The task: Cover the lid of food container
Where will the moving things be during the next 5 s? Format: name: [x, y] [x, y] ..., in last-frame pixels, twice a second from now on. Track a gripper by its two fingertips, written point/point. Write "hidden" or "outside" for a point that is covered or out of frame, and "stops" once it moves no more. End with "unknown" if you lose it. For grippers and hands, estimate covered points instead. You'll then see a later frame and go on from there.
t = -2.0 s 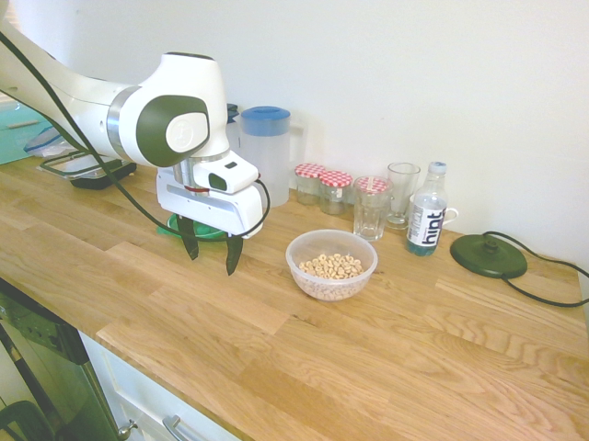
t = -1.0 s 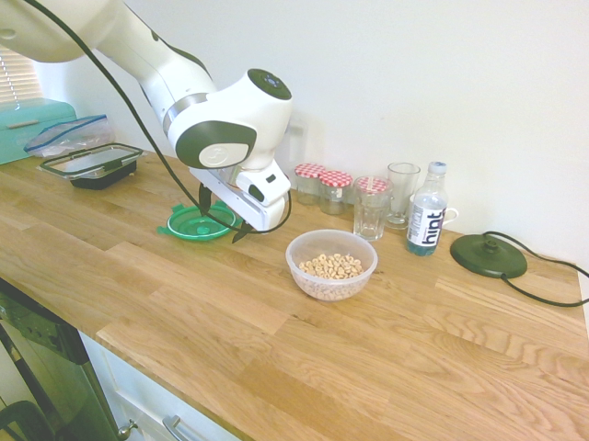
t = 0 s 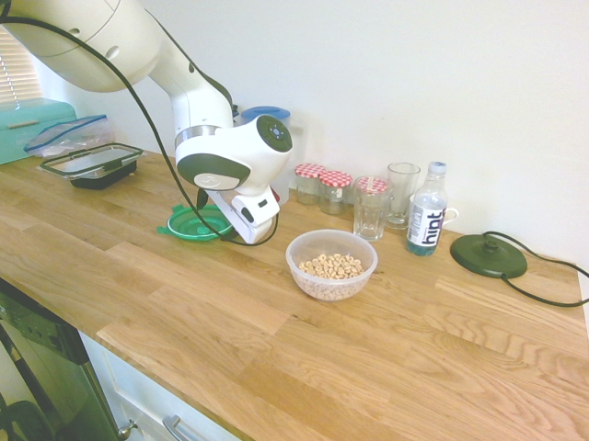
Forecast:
green plastic lid: [202, 221] [201, 222] [201, 222] [200, 222] [197, 220] [165, 201] [166, 180] [198, 161] [256, 155] [295, 164] [331, 194]
gripper: [224, 237]/[203, 210] [224, 236]/[206, 207] [225, 237]/[212, 216] [221, 236]/[214, 224] [217, 231]/[217, 230] [190, 209]/[189, 208] [179, 164]/[177, 163] [227, 136]/[226, 136] [270, 124]/[269, 125] [290, 121]/[290, 123] [323, 157]/[323, 159]

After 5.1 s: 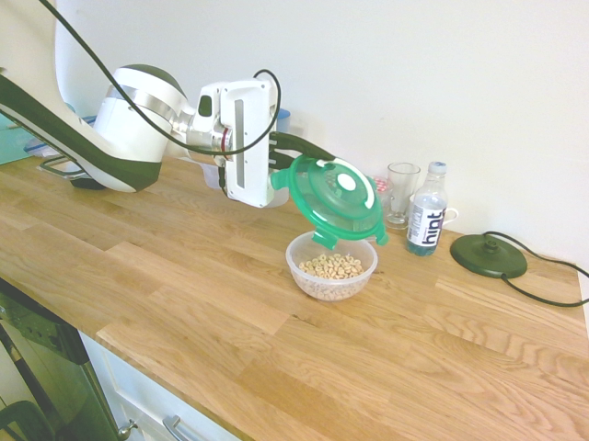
green plastic lid: [336, 198] [337, 217] [333, 225] [334, 234] [332, 241] [334, 239] [336, 238] [330, 240] [326, 241] [324, 245] [323, 247]
gripper: [326, 159]/[326, 161] [325, 179]/[325, 181] [322, 188]/[321, 190] [323, 198]/[323, 200] [321, 205]/[321, 207] [325, 198]/[325, 199] [326, 202]/[326, 203] [325, 206]/[325, 207] [321, 200]/[319, 212] [304, 190]/[292, 211] [266, 173]/[238, 188]

